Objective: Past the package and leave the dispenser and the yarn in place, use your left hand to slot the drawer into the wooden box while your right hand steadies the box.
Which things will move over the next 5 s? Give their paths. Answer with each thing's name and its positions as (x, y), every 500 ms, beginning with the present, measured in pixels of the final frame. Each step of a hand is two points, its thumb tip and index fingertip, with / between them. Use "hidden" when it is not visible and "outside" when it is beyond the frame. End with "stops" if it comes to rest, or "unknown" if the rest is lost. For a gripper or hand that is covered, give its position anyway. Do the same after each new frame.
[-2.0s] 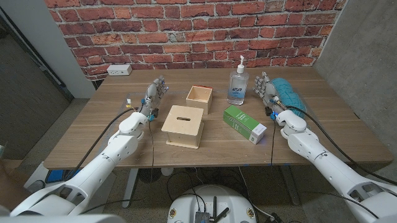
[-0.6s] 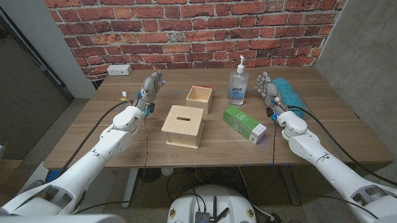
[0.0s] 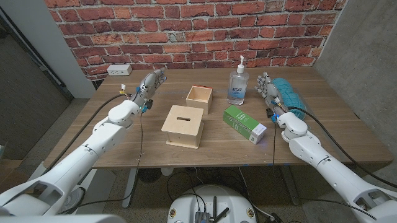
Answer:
left robot hand: (166, 78)/(164, 68) (171, 75)/(169, 66) (176, 71)/(173, 64) (181, 68)/(178, 62) (185, 71)/(185, 63) (190, 73)/(192, 64) (194, 77)/(198, 66) (196, 80)/(201, 70) (197, 83)/(204, 73) (199, 86)/(206, 76) (199, 89)/(207, 80)

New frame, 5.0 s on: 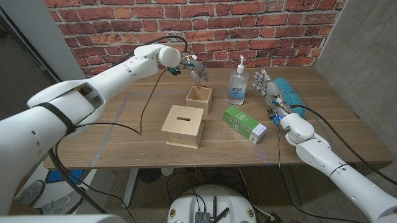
left robot hand: (199, 89)/(207, 80) (199, 89)/(208, 82) (200, 92)/(208, 85) (200, 93)/(208, 86) (201, 93)/(208, 87) (201, 93)/(207, 87) (202, 92)/(207, 88) (202, 92)/(206, 90) (202, 92)/(206, 90) (200, 91)/(204, 89) (198, 89)/(202, 87)
right robot hand: (252, 85)/(256, 73) (249, 85)/(251, 73) (247, 86)/(248, 75) (245, 86)/(244, 76) (244, 87)/(241, 78) (242, 87)/(238, 81) (236, 88)/(235, 84) (231, 92)/(230, 87) (229, 94)/(229, 88) (228, 97)/(227, 90) (225, 102)/(223, 92)

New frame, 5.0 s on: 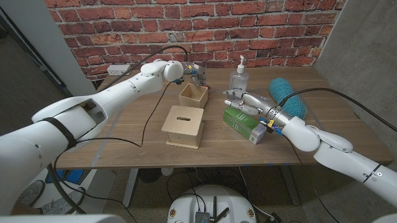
right robot hand: (225, 102)/(223, 92) (223, 110)/(221, 97) (221, 116)/(218, 101) (218, 123)/(215, 107) (215, 126)/(211, 110) (210, 129)/(207, 113) (205, 131)/(201, 116) (201, 133)/(196, 118) (198, 133)/(193, 118) stops

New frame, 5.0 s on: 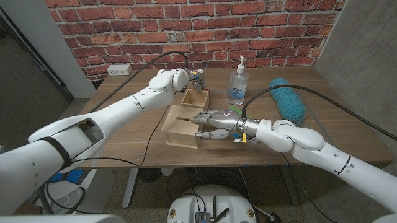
small wooden drawer: (195, 103) (194, 103) (192, 102) (190, 102) (189, 103) (189, 105) stops
left robot hand: (199, 94)/(202, 91) (198, 94)/(201, 91) (195, 93)/(198, 90) (194, 92)/(197, 90) (192, 94)/(195, 92) stops

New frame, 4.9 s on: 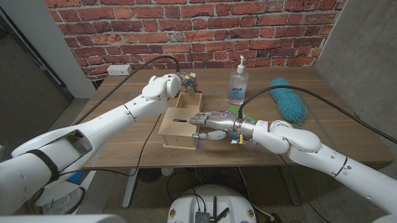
left robot hand: (192, 97)/(195, 94) (190, 97)/(193, 95) (189, 97)/(192, 95) (189, 97)/(192, 95) (188, 98)/(191, 96) (187, 100)/(190, 97) (189, 102)/(191, 98) stops

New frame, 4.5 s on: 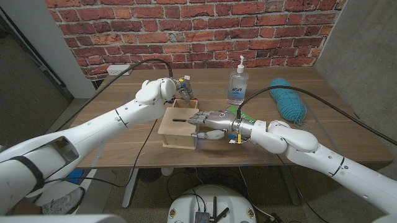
left robot hand: (188, 103)/(192, 100) (188, 104)/(192, 100) (189, 104)/(193, 100) (190, 105)/(193, 101) (191, 105)/(195, 101) (192, 105)/(195, 100) (193, 104)/(195, 96) (192, 98)/(197, 93) (191, 92)/(199, 91) (192, 92)/(202, 89) (193, 93)/(202, 88)

